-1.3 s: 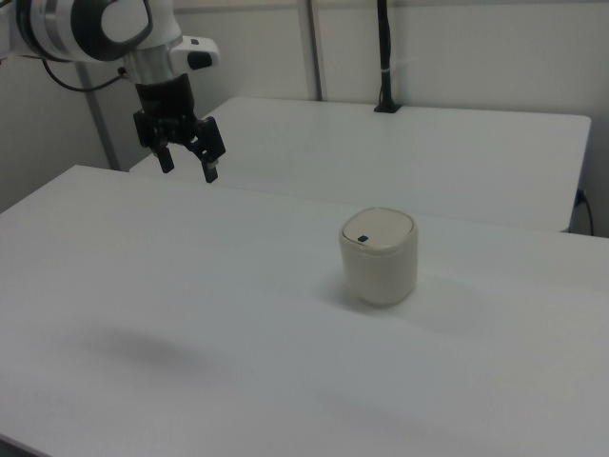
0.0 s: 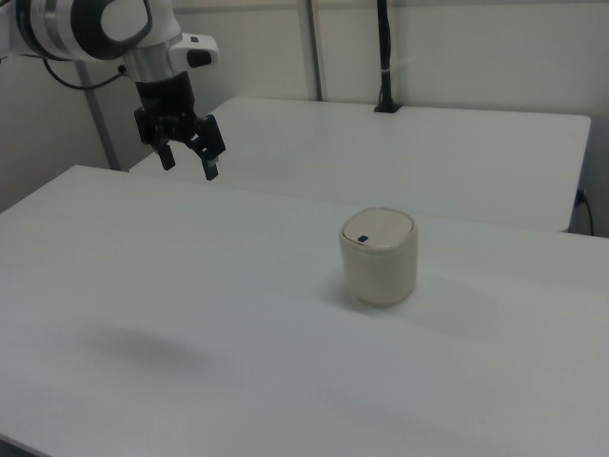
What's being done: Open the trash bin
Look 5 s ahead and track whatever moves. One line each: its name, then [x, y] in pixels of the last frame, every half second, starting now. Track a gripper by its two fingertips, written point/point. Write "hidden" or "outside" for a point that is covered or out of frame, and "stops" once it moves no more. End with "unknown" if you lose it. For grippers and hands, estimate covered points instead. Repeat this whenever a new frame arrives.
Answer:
gripper: [213, 177]/[174, 169] [215, 175]/[176, 167] [252, 172]/[223, 164] [324, 176]/[316, 174] [354, 210]/[354, 209] [363, 223]/[362, 223] [365, 234]/[365, 234] [361, 201]/[360, 200] [293, 168]/[293, 168] [212, 170]/[208, 167] [204, 175]/[170, 165]

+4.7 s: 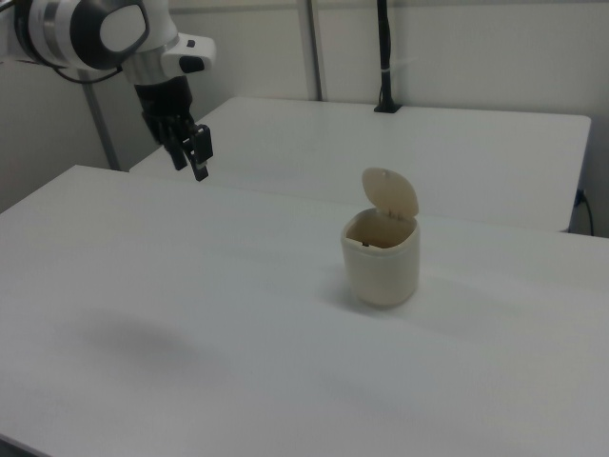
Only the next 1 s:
gripper: [204, 178]/[185, 169] [207, 173]/[167, 164] [208, 173]/[168, 164]

